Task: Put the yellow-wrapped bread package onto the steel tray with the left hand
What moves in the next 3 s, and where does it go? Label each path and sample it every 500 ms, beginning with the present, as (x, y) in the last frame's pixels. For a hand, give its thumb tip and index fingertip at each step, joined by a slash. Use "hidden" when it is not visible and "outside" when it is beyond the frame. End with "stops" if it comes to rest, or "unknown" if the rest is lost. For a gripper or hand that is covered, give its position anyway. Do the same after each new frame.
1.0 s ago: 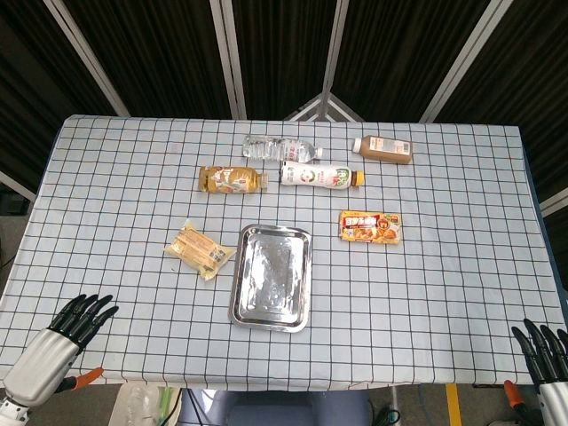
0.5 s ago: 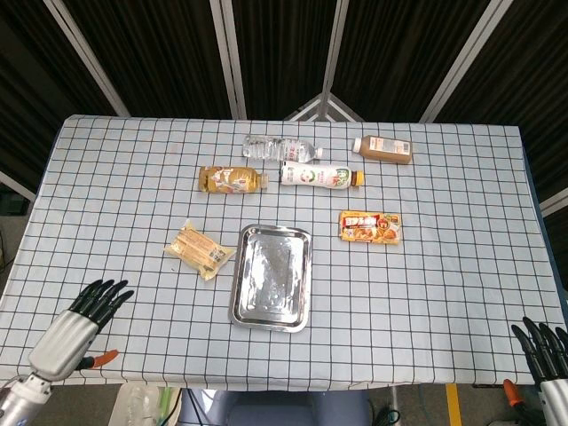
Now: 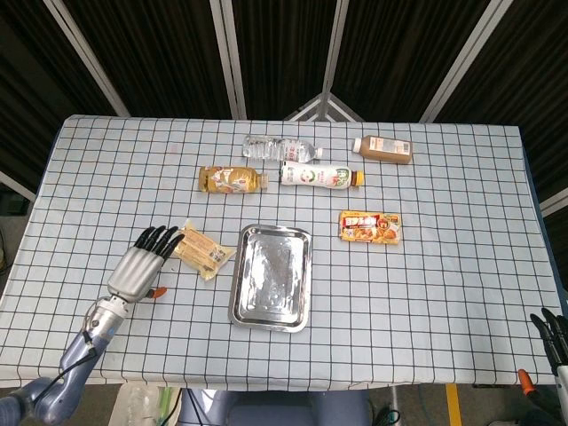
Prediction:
yellow-wrapped bread package: (200, 251) (200, 251) (204, 250) (210, 252) (217, 253) (275, 263) (288, 264)
left robot hand: (166, 288)/(184, 235) (194, 274)/(213, 226) (200, 264)/(212, 231) (205, 264)/(216, 230) (212, 264)/(224, 229) (276, 271)/(291, 237) (276, 293)/(304, 242)
right robot hand: (521, 370)/(532, 314) (525, 361)/(538, 307) (522, 358)/(533, 304) (521, 357)/(532, 302) (520, 357)/(532, 302) (535, 351)/(548, 296) (527, 352)/(540, 298)

